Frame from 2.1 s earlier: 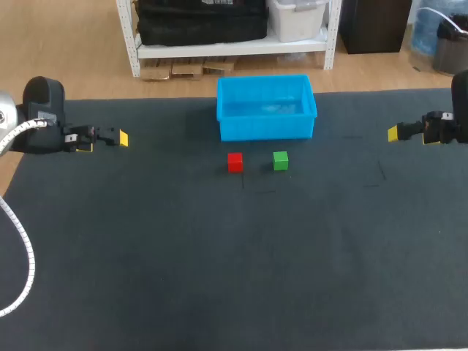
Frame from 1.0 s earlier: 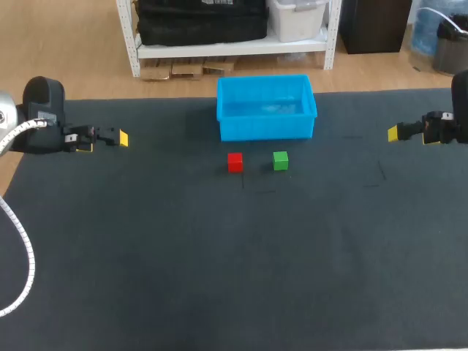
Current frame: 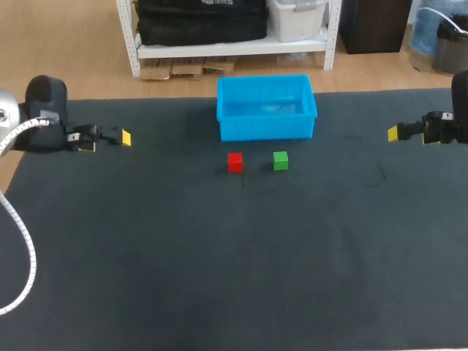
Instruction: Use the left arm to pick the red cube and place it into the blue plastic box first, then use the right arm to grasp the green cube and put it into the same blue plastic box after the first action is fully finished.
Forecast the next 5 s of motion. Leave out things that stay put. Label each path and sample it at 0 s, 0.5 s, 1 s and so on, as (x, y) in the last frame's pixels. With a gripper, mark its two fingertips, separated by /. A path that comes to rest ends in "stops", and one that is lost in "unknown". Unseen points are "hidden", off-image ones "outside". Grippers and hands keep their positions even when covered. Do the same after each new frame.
robot's left gripper: (93, 146)/(126, 142) (119, 142)/(154, 136) (142, 142)/(180, 137) (141, 144)/(180, 139) (161, 142)/(203, 136) (188, 141)/(228, 135) (200, 139)/(240, 136) (209, 140)/(249, 140) (209, 143)/(249, 143) (211, 155)/(249, 154) (213, 162)/(250, 162)

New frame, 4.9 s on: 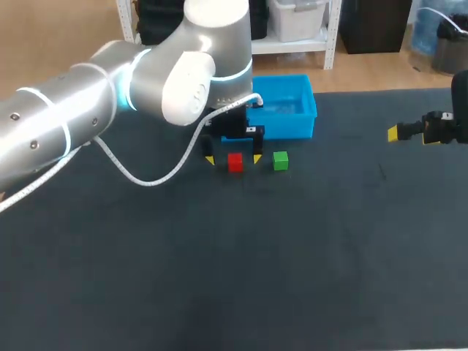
red cube: (235, 162) (235, 162) (234, 162) (233, 151) (229, 135) (220, 120) (210, 114) (202, 113) (203, 108) (209, 99) (227, 93)
robot's left gripper: (213, 161)/(251, 161) (212, 163)/(247, 162) (226, 164)/(239, 164) (226, 159)/(239, 158) (221, 134)/(235, 133) (213, 124)/(227, 124) (206, 113)/(220, 114) (195, 111)/(207, 114) (197, 109)/(208, 113) (207, 93)/(217, 98) (225, 87)/(234, 91)

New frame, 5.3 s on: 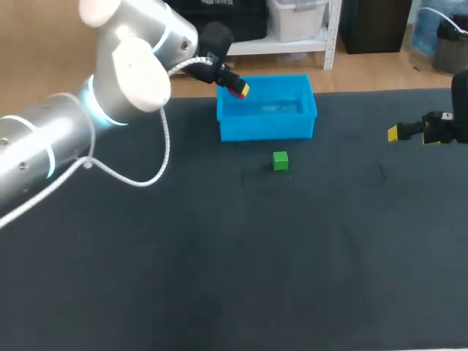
red cube: (238, 90) (242, 101) (247, 112) (251, 121) stops
robot's left gripper: (235, 88)/(244, 92) (246, 93)/(254, 96) (243, 96)/(252, 99) (236, 89)/(261, 99) (226, 76)/(255, 86) (201, 84)/(235, 90) (184, 106)/(219, 115) (158, 147)/(191, 157) (142, 161)/(174, 171) (142, 153)/(172, 163) (144, 148)/(172, 159)

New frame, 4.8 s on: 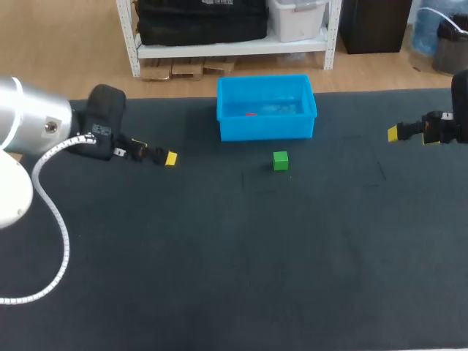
robot's right gripper: (390, 138)/(422, 141) (361, 130)/(395, 124) (312, 138)/(349, 131) (306, 136)/(344, 129) (300, 142)/(339, 134) (274, 130)/(315, 128) (269, 133)/(309, 131) (275, 141)/(314, 139) (277, 151)/(315, 149) (279, 156)/(317, 154) (279, 151)/(316, 149)

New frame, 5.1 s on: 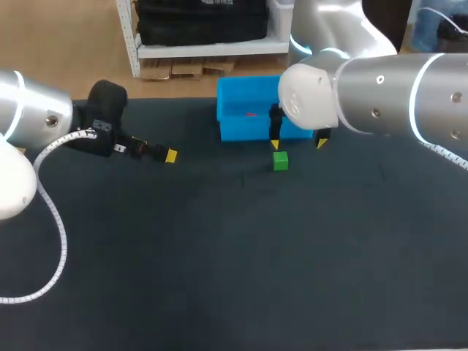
green cube: (280, 161) (280, 161) (280, 161) (280, 161) (280, 161) (280, 161) (284, 160) (283, 147) (286, 130) (291, 113) (291, 106)
robot's right gripper: (279, 147)/(316, 146) (272, 145)/(310, 143) (270, 154)/(308, 152) (265, 163)/(303, 160) (266, 164)/(303, 162) (265, 166)/(301, 163) (277, 166)/(290, 165) (276, 156)/(288, 155) (278, 123)/(292, 123) (281, 109)/(294, 110) (283, 112)/(295, 114)

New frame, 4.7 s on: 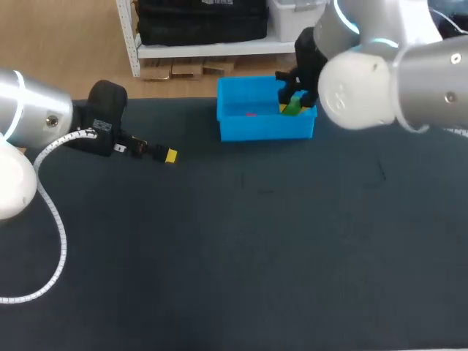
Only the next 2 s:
green cube: (292, 107) (290, 105) (287, 102) (281, 96) (277, 99)
robot's right gripper: (282, 110)/(295, 112) (284, 110)/(297, 111) (277, 105)/(289, 106) (273, 98)/(285, 100) (270, 103)/(281, 104)

